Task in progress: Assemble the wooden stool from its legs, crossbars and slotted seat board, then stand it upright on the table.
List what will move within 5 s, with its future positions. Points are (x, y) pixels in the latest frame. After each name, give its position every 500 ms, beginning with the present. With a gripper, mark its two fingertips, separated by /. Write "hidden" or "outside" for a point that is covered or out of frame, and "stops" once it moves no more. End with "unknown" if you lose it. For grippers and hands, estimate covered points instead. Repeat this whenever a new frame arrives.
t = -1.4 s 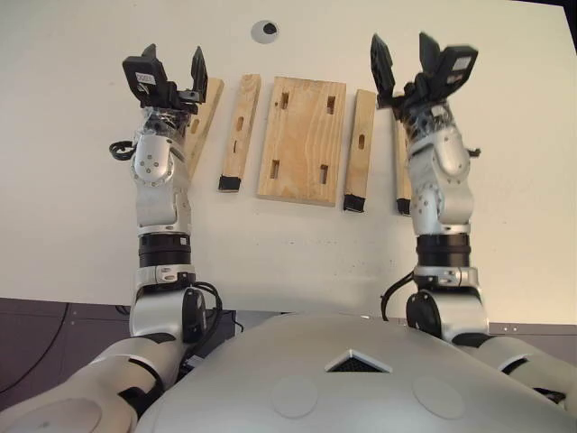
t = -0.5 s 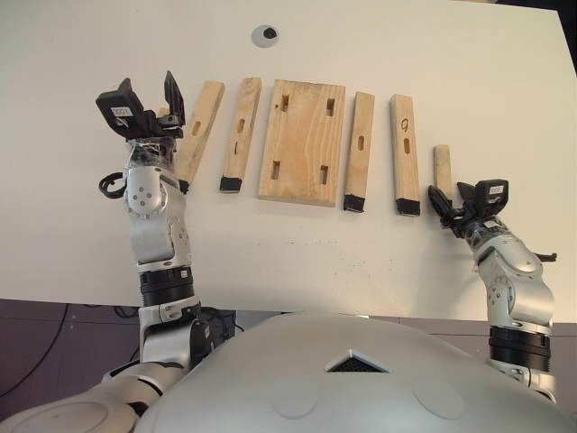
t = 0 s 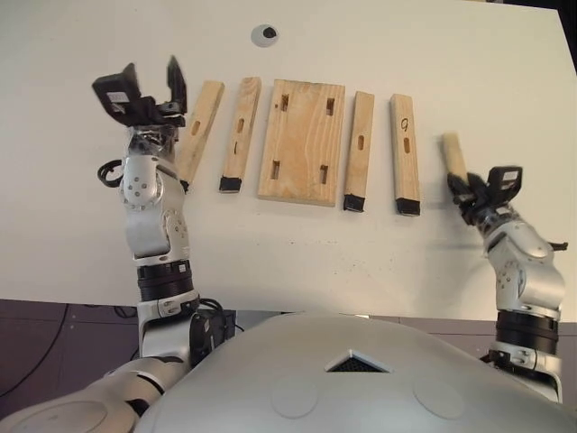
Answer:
wooden leg with taped end: (196, 134) hidden hidden (196, 134) (196, 134) (194, 135) (184, 134) (182, 133) (214, 98) (271, 46) (302, 50)
short crossbar with taped end: (457, 169) (410, 116) (363, 63) (264, 38) (168, 99) (173, 103) (162, 103) (158, 102) (163, 101) hidden hidden
left gripper: (133, 62)/(173, 55) (190, 38)/(226, 34) (247, 14)/(279, 13) (227, 0)/(250, 0) (147, 66)/(160, 63) (157, 74)/(170, 73) (159, 122)/(185, 123) (163, 155)/(194, 157) (198, 122)/(221, 122) (260, 67)/(277, 65) (284, 77)/(302, 78)
right gripper: (449, 174)/(470, 173) (401, 133)/(428, 124) (354, 92)/(387, 75) (343, 80)/(374, 55) (362, 88)/(391, 68) (360, 88)/(389, 68) (366, 93)/(396, 74) (368, 97)/(397, 79) (362, 67)/(386, 55) (346, 11)/(353, 17) (329, 0)/(315, 7)

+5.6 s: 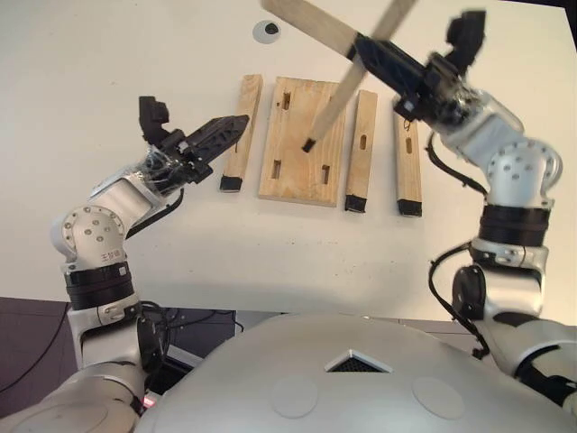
wooden leg with taped end: (364, 65) (386, 92) (393, 127) (388, 136) (380, 139) stops
wooden leg marked 9: (406, 153) (406, 153) (406, 153) (406, 153) (406, 153) (407, 153) (426, 67) (404, 6) (372, 17) (353, 32) (332, 40)
short crossbar with taped end: (313, 24) (323, 84) (327, 118) (321, 133) (312, 144) (308, 149) stops
left gripper: (234, 117)/(249, 116) (221, 117)/(237, 118) (221, 122)/(235, 120) (221, 128)/(233, 125) (221, 134)/(231, 130) (221, 136)/(230, 132) (207, 54)/(228, 53) (254, 0)/(281, 0) (283, 0)/(309, 0) (297, 0)/(318, 0) (283, 14)/(302, 15)
right gripper: (355, 39)/(370, 36) (353, 110)/(368, 89) (359, 151)/(369, 122) (373, 157)/(389, 128) (389, 153)/(412, 128) (395, 169)/(423, 152) (407, 72)/(429, 67) (388, 0)/(405, 0) (366, 10)/(378, 3) (343, 48)/(356, 13) (353, 42)/(364, 8)

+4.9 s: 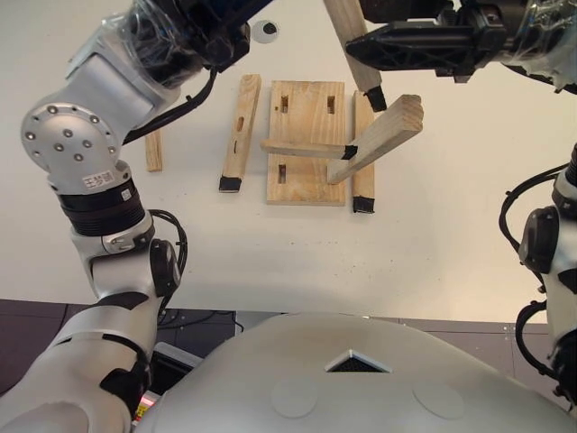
wooden leg with taped end: (377, 140) (377, 140) (377, 140) (376, 140) (374, 139) (376, 139) (377, 139) (381, 140) (382, 136) (382, 124) (382, 124)
wooden leg with taped end: (363, 152) (363, 152) (363, 152) (363, 152) (363, 152) (363, 152) (363, 152) (363, 152) (363, 152) (367, 151) (387, 150)
wooden leg marked 9: (350, 32) (260, 72) (215, 115) (215, 136) (229, 129) (236, 129) (243, 129) (254, 134) (257, 135) (256, 127) (256, 127)
left gripper: (293, 0)/(311, 0) (245, 68)/(268, 77) (222, 122)/(244, 136) (226, 144)/(245, 162) (238, 141)/(254, 162) (243, 142)/(260, 163) (249, 142)/(265, 164) (256, 146)/(272, 167) (259, 142)/(273, 169) (251, 120)/(260, 165) (228, 113)/(247, 147)
right gripper: (345, 48)/(353, 9) (385, 19)/(407, 3) (399, 20)/(426, 0) (396, 36)/(418, 2) (390, 51)/(411, 13) (386, 61)/(407, 23) (382, 71)/(403, 32) (380, 77)/(400, 37) (381, 79)/(402, 41) (399, 84)/(426, 52) (388, 127)/(413, 99)

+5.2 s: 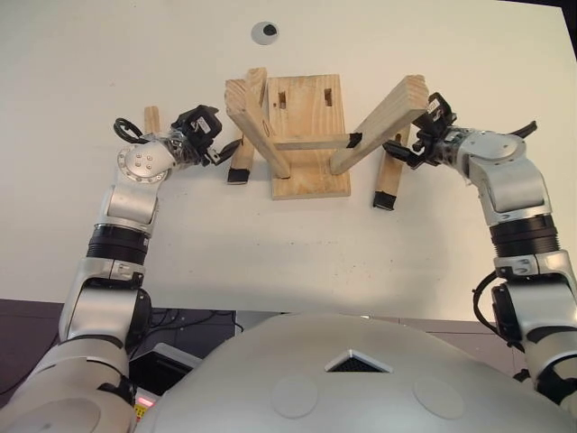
slotted wooden seat board: (309, 136) (309, 136) (309, 136) (309, 136) (310, 137) (316, 141) (321, 144) (321, 158) (322, 165) (319, 167) (312, 172)
wooden leg with taped end: (382, 124) (382, 124) (382, 124) (382, 124) (386, 122) (405, 108) (424, 95) (416, 68) (431, 96) (419, 90) (362, 60)
wooden leg marked 1: (248, 126) (236, 124) (243, 124) (251, 124) (257, 126) (251, 126) (246, 127) (233, 133) (233, 133) (231, 134) (222, 135)
wooden leg with taped end: (395, 150) (418, 152) (419, 153) (419, 153) (419, 153) (418, 153) (417, 153) (419, 154) (426, 155) stops
wooden leg marked 9: (256, 127) (256, 127) (256, 127) (256, 127) (263, 129) (299, 140) (335, 152) (393, 159) (379, 180) (387, 175) (412, 141)
short crossbar with taped end: (316, 142) (316, 142) (316, 142) (316, 142) (322, 141) (349, 137) (376, 133) (391, 125) (398, 141) (394, 137) (376, 116)
left gripper: (219, 110)/(242, 140) (206, 124)/(228, 155) (211, 101)/(236, 133) (226, 106)/(248, 139) (241, 112)/(259, 145) (273, 109)/(289, 150) (305, 106)/(318, 154) (351, 119)/(365, 163) (268, 74)/(289, 107) (251, 117)/(265, 147) (245, 159)/(249, 199)
right gripper: (383, 144)/(408, 117) (407, 140)/(436, 114) (404, 132)/(433, 103) (402, 135)/(431, 106) (395, 138)/(425, 110) (385, 140)/(416, 116) (375, 142)/(408, 122) (367, 139)/(394, 113) (396, 186)/(407, 150) (377, 210)/(395, 189) (389, 161)/(410, 140)

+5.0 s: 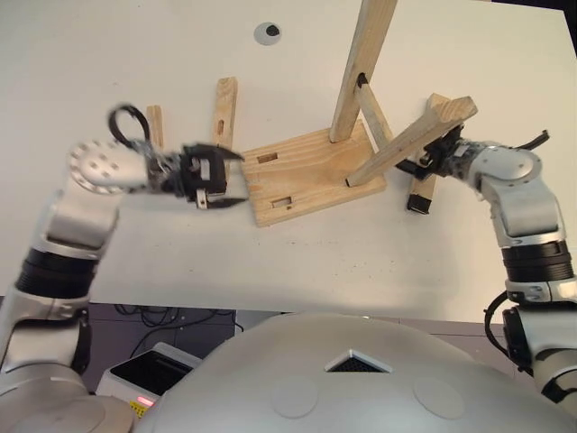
slotted wooden seat board: (312, 172) (309, 172) (318, 167) (321, 162) stops
wooden leg with taped end: (362, 60) (358, 60) (288, 56) (281, 54) stops
wooden leg marked 9: (412, 141) (410, 140) (393, 65) (382, 57) stops
short crossbar with taped end: (376, 116) (372, 115) (337, 72) (331, 66) stops
short plain wooden crossbar: (153, 139) hidden (153, 139) (153, 139) (153, 139) (103, 53) hidden hidden hidden (480, 95) (470, 113)
left gripper: (245, 159)/(249, 199) (234, 92)/(250, 129) (265, 144)/(275, 180) (131, 83)/(174, 105) (140, 150)/(164, 154) (95, 81)/(117, 78) (202, 0)/(230, 0) (293, 0)/(327, 0) (252, 0)/(304, 0) (185, 0)/(263, 0) (179, 0)/(263, 0)
right gripper: (389, 161)/(410, 140) (362, 235)/(374, 204) (357, 171)/(380, 150) (387, 144)/(417, 124) (382, 147)/(411, 127) (413, 83)/(448, 65) outside outside outside (496, 64)/(514, 72) (487, 84)/(501, 90)

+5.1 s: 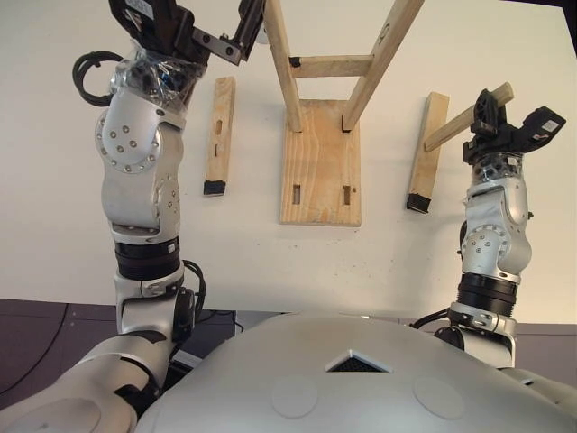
wooden leg with taped end: (428, 152) (441, 150) (449, 151) (452, 153) (458, 127) (466, 80) (472, 43) hidden (448, 7) (371, 29) (266, 65)
short plain wooden crossbar: (468, 117) (483, 118) (488, 120) (481, 123) (485, 97) (496, 52) (505, 15) hidden hidden hidden (370, 38)
left gripper: (180, 0)/(265, 0) (183, 0)/(268, 0) (184, 0)/(269, 0) (181, 0)/(265, 0) (175, 2)/(257, 0) (167, 5)/(247, 1) (186, 5)/(260, 1) (270, 0)/(328, 0) (292, 0)/(337, 0) (309, 14)/(335, 24) (304, 42)/(321, 72)
right gripper: (484, 89)/(498, 95) (500, 91)/(513, 99) (501, 97)/(518, 104) (479, 110)/(505, 111) (470, 105)/(500, 104) (469, 90)/(499, 87) (469, 78)/(499, 74) outside (421, 0)/(439, 0) (403, 36)/(418, 27) (389, 109)/(397, 81)

